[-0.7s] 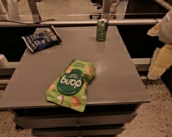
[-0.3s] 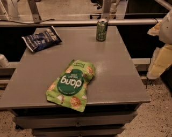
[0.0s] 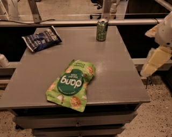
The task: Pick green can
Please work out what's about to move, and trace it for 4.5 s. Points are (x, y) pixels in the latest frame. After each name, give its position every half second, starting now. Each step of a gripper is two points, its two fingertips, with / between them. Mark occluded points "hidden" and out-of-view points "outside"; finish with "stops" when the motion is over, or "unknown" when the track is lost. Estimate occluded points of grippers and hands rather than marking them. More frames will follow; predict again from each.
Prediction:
green can: (102, 30) (102, 30) (102, 30) (102, 30) (102, 30) (102, 30) (102, 30) (102, 29) (103, 27) (104, 24)
robot gripper: (143, 74)/(146, 34) (131, 60)/(141, 28) (121, 50)/(135, 25) (110, 42)/(126, 24) (100, 37)/(116, 24) (98, 35)/(110, 25) (96, 34)/(103, 25) (95, 32)/(100, 25) (96, 29)/(100, 24) (96, 26)/(99, 21)

